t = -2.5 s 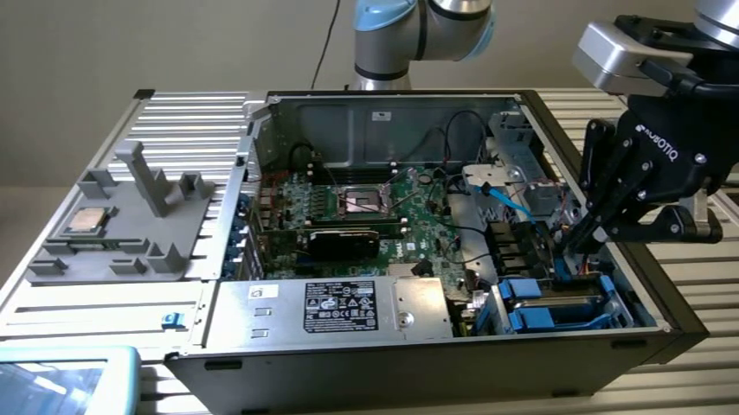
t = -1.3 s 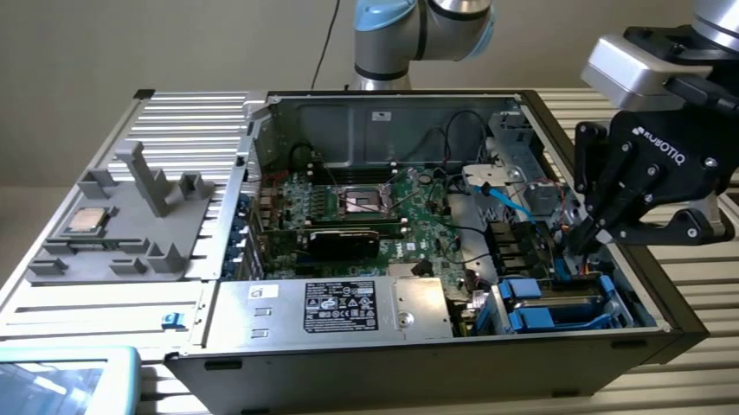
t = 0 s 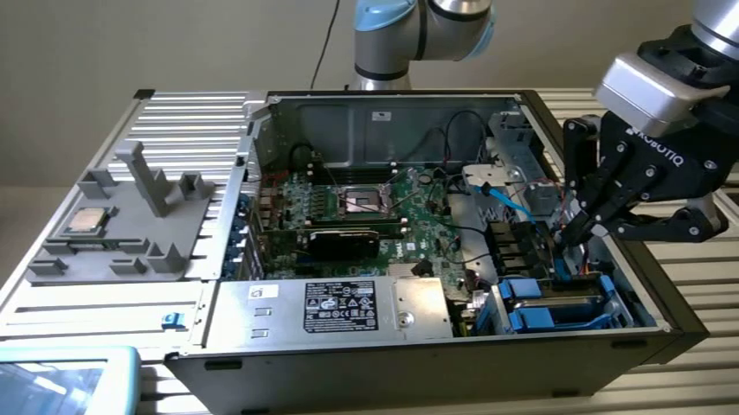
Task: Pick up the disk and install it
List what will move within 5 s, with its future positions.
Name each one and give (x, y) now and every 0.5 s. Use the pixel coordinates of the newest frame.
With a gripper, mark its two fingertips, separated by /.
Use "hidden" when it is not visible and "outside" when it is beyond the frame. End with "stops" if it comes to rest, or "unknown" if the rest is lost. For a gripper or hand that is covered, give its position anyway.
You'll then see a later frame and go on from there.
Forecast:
gripper: (575, 235)/(575, 236) (575, 235)/(575, 236) (579, 237)/(580, 238) (582, 239)/(583, 239) (583, 240)/(584, 240) stops

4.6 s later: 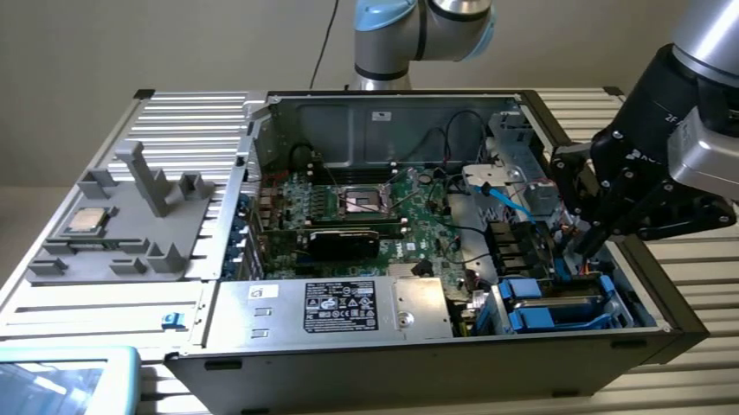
gripper: (585, 244)/(585, 245) (584, 245)/(585, 245) (584, 246)/(584, 246) (583, 247)/(584, 247) (582, 248)/(583, 248) (581, 251)/(581, 251) (579, 255)/(579, 255) (574, 256)/(575, 256) (564, 261)/(565, 261) stops

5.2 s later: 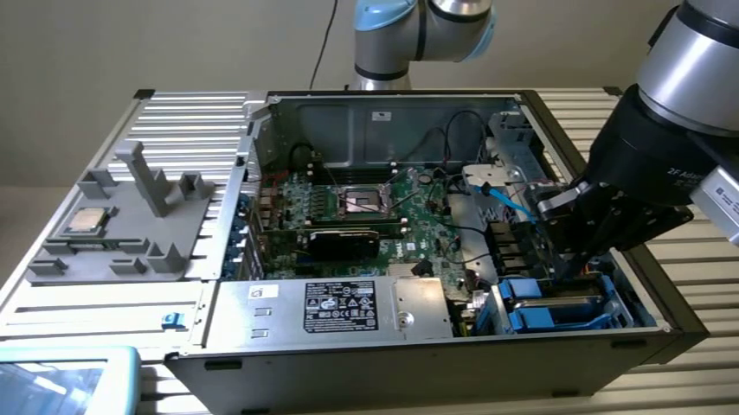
gripper: (565, 266)/(566, 266) (563, 270)/(564, 270) (563, 272)/(564, 272) (562, 274)/(562, 274) (567, 269)/(567, 269) (577, 267)/(578, 267) (577, 269)/(578, 269) (576, 272)/(577, 272) (575, 273)/(575, 273) (584, 261)/(584, 261) (590, 244)/(590, 244)

